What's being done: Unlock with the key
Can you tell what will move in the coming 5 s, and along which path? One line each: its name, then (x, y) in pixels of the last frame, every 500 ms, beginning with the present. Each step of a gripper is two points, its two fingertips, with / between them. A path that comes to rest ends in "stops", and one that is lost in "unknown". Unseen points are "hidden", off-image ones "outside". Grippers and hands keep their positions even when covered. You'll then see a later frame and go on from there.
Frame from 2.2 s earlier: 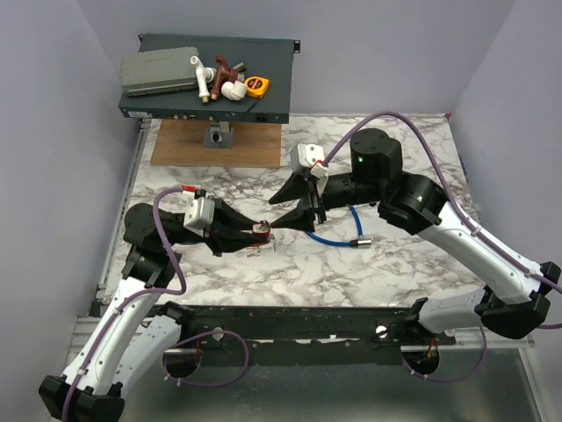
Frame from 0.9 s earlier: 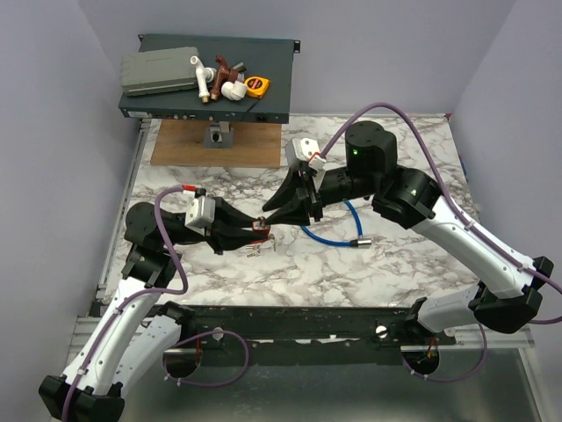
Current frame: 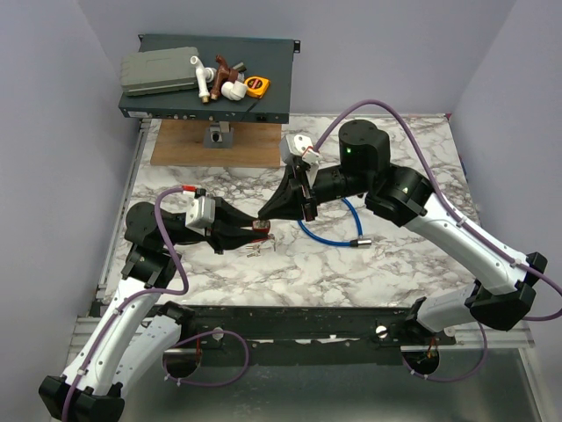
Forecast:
small black-headed keys on a ring: (262, 221) (262, 221) (266, 223) (271, 229) (275, 233) stops
robot's right gripper: (258, 217)/(258, 216) (260, 216)/(260, 216) (262, 216)/(262, 216) (271, 223)/(271, 222) (272, 228)/(272, 227) (273, 232)/(273, 219) (279, 227)/(279, 211) (284, 233)/(282, 219) (278, 230)/(278, 221) (277, 223)/(277, 221) (276, 224)/(276, 223)

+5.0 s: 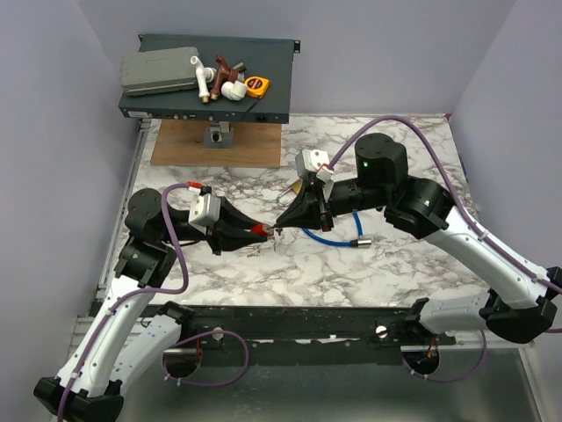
red cable padlock: (241, 229) (242, 229) (242, 229) (242, 227) (243, 225) (247, 225) (245, 226) (243, 221) (246, 208) (243, 201) (246, 199)
robot's left gripper: (268, 229)/(268, 236) (268, 229)/(268, 236) (269, 229)/(269, 236) (269, 227)/(269, 233) (269, 226)/(269, 233) (273, 228)/(272, 235) (274, 227)/(274, 233) (269, 226)/(269, 233) (268, 213)/(269, 215) (268, 214)/(269, 212) (270, 208)/(271, 207)
robot's right gripper: (276, 224)/(276, 223) (276, 224)/(276, 224) (270, 220)/(270, 220) (272, 221)/(272, 221) (269, 221)/(269, 220) (265, 221)/(265, 221) (262, 230)/(262, 213) (269, 215)/(273, 185) (272, 189)/(286, 167) (282, 187)/(291, 172) (278, 203)/(278, 190)

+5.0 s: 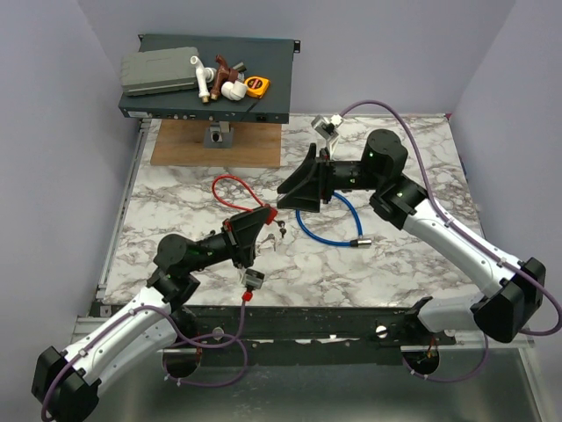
red cable padlock: (246, 199) (247, 196) (245, 194) (244, 193) (242, 195) (244, 190) (249, 189) (255, 198) (260, 207) (258, 211) (253, 219)
small black-headed keys on a ring: (281, 228) (282, 223) (283, 221) (282, 220) (281, 218) (283, 212) (287, 209) (293, 217) (297, 230) (294, 266) (292, 288)
robot's left gripper: (270, 208)/(271, 207) (271, 204)/(271, 203) (270, 200)/(270, 199) (270, 201)/(270, 200) (271, 202)/(271, 201) (266, 202)/(266, 204) (259, 182)/(266, 214) (274, 193)/(271, 232) (276, 190)/(273, 231) (278, 200)/(274, 237) (276, 223)/(275, 227)
robot's right gripper: (278, 203)/(278, 190) (277, 207)/(275, 197) (275, 208)/(274, 203) (274, 207)/(273, 205) (272, 208)/(271, 206) (271, 200)/(270, 198) (276, 199)/(277, 196) (273, 215)/(274, 211) (283, 215)/(284, 211) (277, 224)/(278, 219) (274, 225)/(275, 220)

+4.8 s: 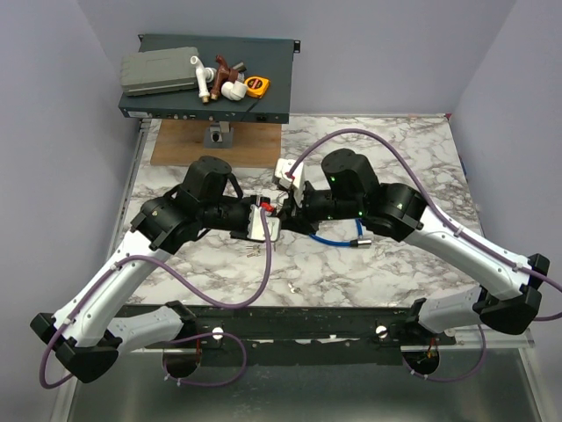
red cable padlock: (256, 214) (247, 228) (231, 253) (235, 266) (236, 269) stops
small black-headed keys on a ring: (292, 288) (292, 288) (294, 288) (294, 288) (293, 288) (292, 287) (294, 270) (294, 244) (299, 217) (295, 210) (294, 207)
robot's left gripper: (277, 214)/(275, 229) (272, 233)/(271, 238) (254, 257)/(254, 262) (254, 263)/(253, 267) (249, 263)/(248, 268) (258, 262)/(253, 280) (266, 237)/(263, 269) (285, 225)/(283, 258) (277, 212)/(284, 231) (284, 218)/(291, 234) (290, 212)/(296, 224)
robot's right gripper: (274, 225)/(275, 220) (277, 231)/(283, 212) (297, 276)/(304, 258) (294, 292)/(298, 275) (292, 295)/(295, 284) (287, 287)/(287, 287) (292, 269)/(292, 269) (294, 237)/(294, 237) (299, 212)/(299, 212) (297, 204)/(297, 204) (295, 197)/(295, 197)

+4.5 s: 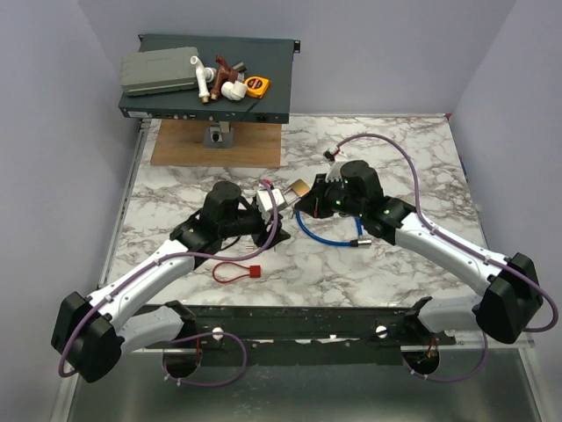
small black-headed keys on a ring: (295, 210) (294, 207) (294, 205) (293, 202) (286, 213) (280, 225) (277, 237) (284, 235) stops
robot's left gripper: (284, 218)/(291, 234) (290, 212)/(296, 224) (293, 211)/(295, 215) (293, 208)/(293, 209) (288, 211)/(288, 212) (272, 227)/(271, 227) (274, 243)/(274, 243) (280, 237)/(280, 237) (280, 241)/(280, 241) (280, 239)/(280, 240) (280, 236)/(280, 237)
robot's right gripper: (297, 204)/(297, 204) (295, 197)/(295, 197) (294, 196)/(294, 196) (295, 197)/(295, 197) (294, 204)/(301, 201) (305, 214)/(311, 198) (292, 230)/(291, 216) (286, 233)/(285, 223) (284, 233)/(284, 226) (284, 233)/(284, 231) (284, 231)/(284, 231)

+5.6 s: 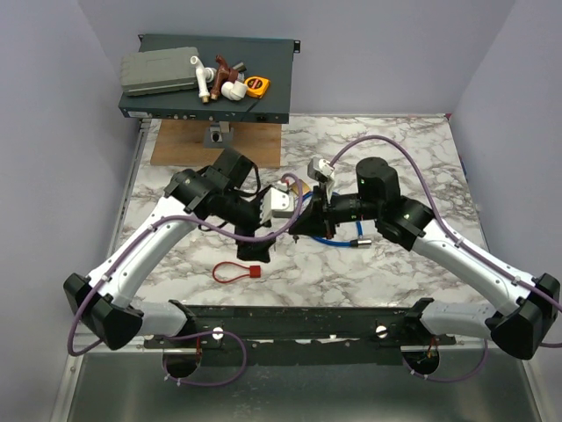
red cable padlock: (237, 272) (237, 272) (237, 272) (237, 272) (233, 273) (251, 259) (264, 263) (275, 266) (278, 266) stops
small black-headed keys on a ring: (293, 236) (307, 240) (316, 231) (317, 225) (316, 224) (318, 219) (326, 206) (335, 193) (338, 189) stops
robot's left gripper: (271, 227)/(270, 260) (250, 251)/(250, 284) (260, 260)/(257, 286) (262, 267)/(261, 282) (258, 269)/(258, 280) (276, 257)/(276, 263) (302, 265)/(301, 271) (304, 258)/(303, 283) (292, 259)/(291, 282) (291, 263)/(291, 277) (295, 267)/(294, 276)
robot's right gripper: (289, 230)/(289, 230) (303, 234)/(303, 234) (312, 225)/(312, 225) (314, 217)/(314, 217) (313, 216)/(313, 216) (315, 211)/(315, 211) (331, 188)/(331, 188) (336, 184)/(336, 184) (337, 180)/(337, 180) stops

